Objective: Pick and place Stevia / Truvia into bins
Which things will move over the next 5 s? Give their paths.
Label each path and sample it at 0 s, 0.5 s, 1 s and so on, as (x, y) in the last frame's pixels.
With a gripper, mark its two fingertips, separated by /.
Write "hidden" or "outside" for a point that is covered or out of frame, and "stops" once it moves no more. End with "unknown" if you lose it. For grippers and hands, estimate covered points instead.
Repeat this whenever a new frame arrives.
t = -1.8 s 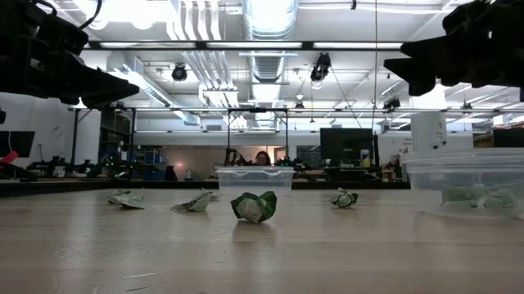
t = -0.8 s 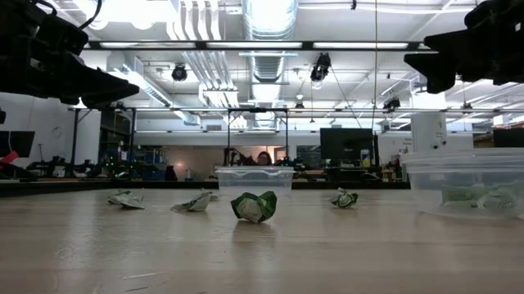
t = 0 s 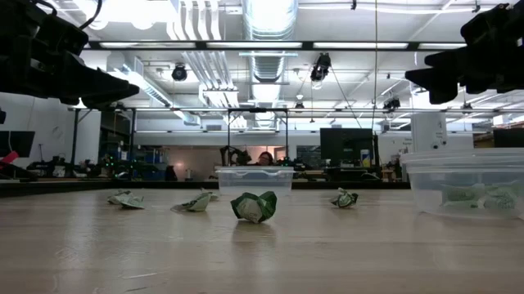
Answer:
crumpled pale green sweetener packet: (129, 201) (129, 201) (129, 201) (129, 201) (129, 201) (129, 201) (130, 201) (135, 201) (140, 201) (144, 202) (144, 202)
robot's left gripper: (134, 96)/(126, 93) (135, 95)/(125, 95) (138, 73)/(129, 68) (150, 68)/(140, 62) (162, 126)/(151, 123) (142, 140)/(130, 132) (140, 166)/(132, 159) (128, 191)/(120, 192) (133, 194)/(125, 194) (155, 159)/(145, 155) (154, 178)/(140, 178)
robot's right gripper: (423, 64)/(406, 75) (422, 75)/(404, 85) stops

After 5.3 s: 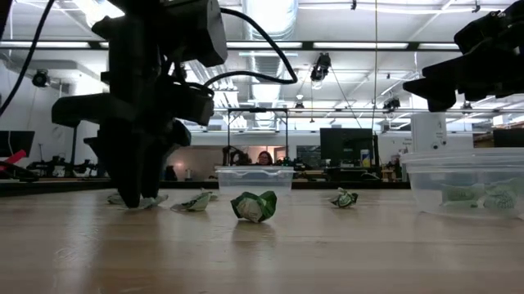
crumpled pale green sweetener packet: (145, 202) (151, 202) (160, 195) (191, 177) (253, 143) (272, 130) (266, 135) (260, 139) (259, 140) (252, 144) (246, 167)
robot's left gripper: (151, 199)/(136, 203) (156, 204)/(144, 208) (152, 203)/(152, 203) (189, 178)/(188, 178) (252, 142)/(252, 142) (268, 127)/(268, 128) (258, 135)/(259, 135) (253, 140)/(253, 140) (254, 138)/(255, 138) (248, 143)/(255, 143) (243, 143)/(253, 142)

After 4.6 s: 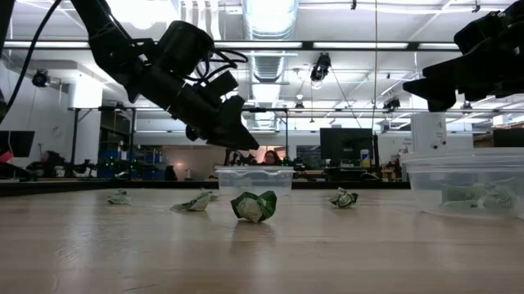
crumpled pale green sweetener packet: (251, 145) (245, 173) (242, 184) stops
robot's left gripper: (246, 146)/(254, 145) (240, 141)/(249, 140) (203, 123)/(204, 116) (169, 137)/(172, 126) (167, 133)/(169, 121) (172, 125)/(179, 109) (155, 132)/(168, 122) (122, 156)/(136, 155) (118, 166)/(132, 165) (114, 179)/(128, 177) (111, 187)/(128, 185)

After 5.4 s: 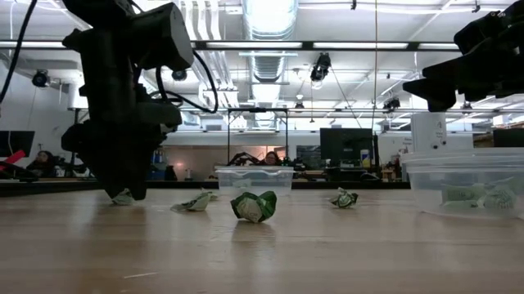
crumpled green sweetener packet: (121, 198) (121, 198) (120, 198) (169, 174) (217, 150) (264, 110) (261, 133) (261, 144) (263, 140) (264, 140) (269, 159)
robot's left gripper: (123, 198)/(140, 196) (122, 199)/(136, 198) (121, 200)/(128, 200) (123, 200)/(124, 200) (185, 180)/(185, 180) (266, 112)/(266, 112) (259, 141)/(259, 141) (259, 143)/(261, 142) (261, 137)/(265, 136) stops

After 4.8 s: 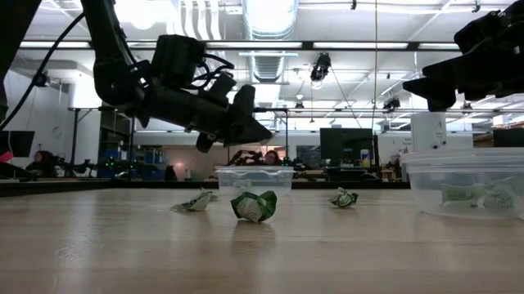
crumpled green sweetener packet: (264, 140) (277, 188) stops
robot's left gripper: (262, 137)/(266, 135) (259, 139)/(270, 133) (258, 132)/(271, 126) (266, 127)/(275, 117) (225, 140)/(230, 133) (206, 165)/(206, 163) (203, 181)/(202, 180) (208, 181)/(206, 180) (208, 182)/(206, 181) (208, 187)/(207, 186) (211, 196)/(210, 197)

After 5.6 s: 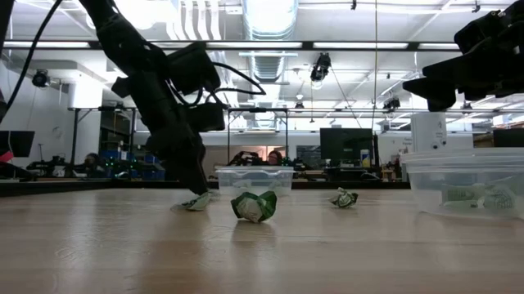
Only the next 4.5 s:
crumpled green sweetener packet: (205, 194) (226, 174) (248, 155) (259, 147) (257, 152) (258, 167) (260, 189) stops
robot's left gripper: (202, 198)/(200, 200) (225, 182)/(225, 182) (264, 146)/(264, 146) (254, 142)/(254, 142) (254, 151)/(254, 151) (253, 150)/(257, 151) (252, 148)/(260, 149) (267, 133)/(273, 131) (278, 120)/(280, 114) (275, 83)/(273, 75)

